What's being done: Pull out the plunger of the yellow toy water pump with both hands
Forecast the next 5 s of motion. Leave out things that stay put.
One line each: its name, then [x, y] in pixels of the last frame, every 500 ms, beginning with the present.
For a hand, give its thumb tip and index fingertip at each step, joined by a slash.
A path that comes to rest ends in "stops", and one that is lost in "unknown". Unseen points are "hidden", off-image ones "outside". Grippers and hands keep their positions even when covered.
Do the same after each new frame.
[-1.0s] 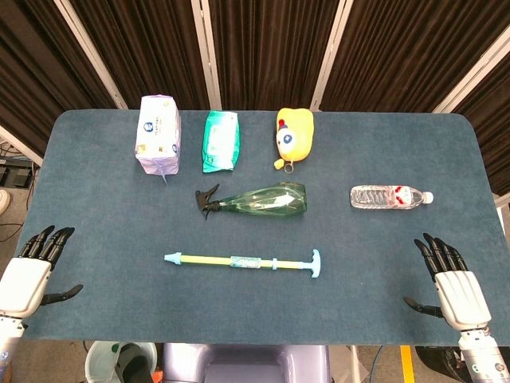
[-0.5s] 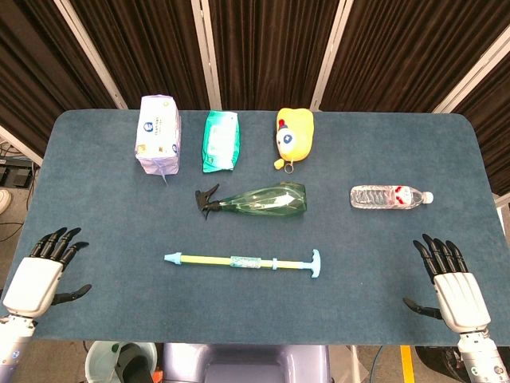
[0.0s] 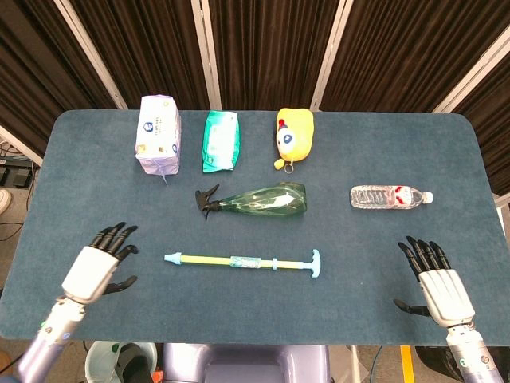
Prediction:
yellow and blue toy water pump: [243, 263] [243, 263] [243, 262] [244, 260] [248, 260] [256, 263] [259, 265] [258, 265] [255, 264] [259, 268] [261, 271]
left robot hand: [136, 277]/[137, 251] [171, 273]/[176, 250] [188, 265]/[194, 242] [194, 262]/[200, 242] [198, 263]/[203, 244] [205, 267]/[211, 248] [207, 269]/[213, 250] [206, 269]/[211, 250] [203, 268]/[208, 250] [206, 273]/[211, 255] [208, 276]/[212, 257]
right robot hand: [394, 300]/[398, 243] [398, 297]/[405, 239] [399, 298]/[406, 239] [401, 297]/[409, 238] [387, 297]/[394, 245] [351, 300]/[355, 264] [323, 309]/[322, 281] [316, 297]/[316, 268] [320, 299]/[316, 267] [318, 291]/[312, 261] [316, 283]/[310, 257]

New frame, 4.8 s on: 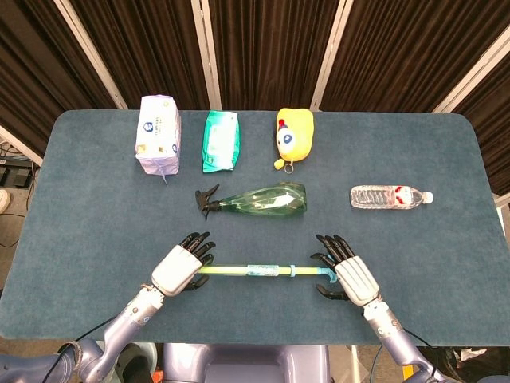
yellow and blue toy water pump: [261, 271] [261, 271] [259, 271] [258, 271] [259, 270] [264, 266] [272, 260] [277, 260] [281, 259] [284, 257] [287, 257]
left robot hand: [208, 276]/[213, 258] [208, 276]/[212, 257] [206, 277]/[210, 258] [205, 276]/[209, 258] [204, 276]/[207, 259] [200, 277]/[203, 260] [193, 278]/[197, 261] [192, 286]/[195, 268] [191, 292]/[194, 274] [189, 292]/[192, 274] [188, 292]/[193, 270]
right robot hand: [316, 285]/[311, 256] [315, 282]/[310, 258] [318, 281]/[313, 261] [321, 280]/[319, 265] [326, 277]/[326, 264] [339, 268]/[339, 254] [357, 254]/[359, 240] [370, 245]/[372, 231] [380, 238]/[382, 222] [386, 232]/[388, 216] [389, 232]/[391, 216]

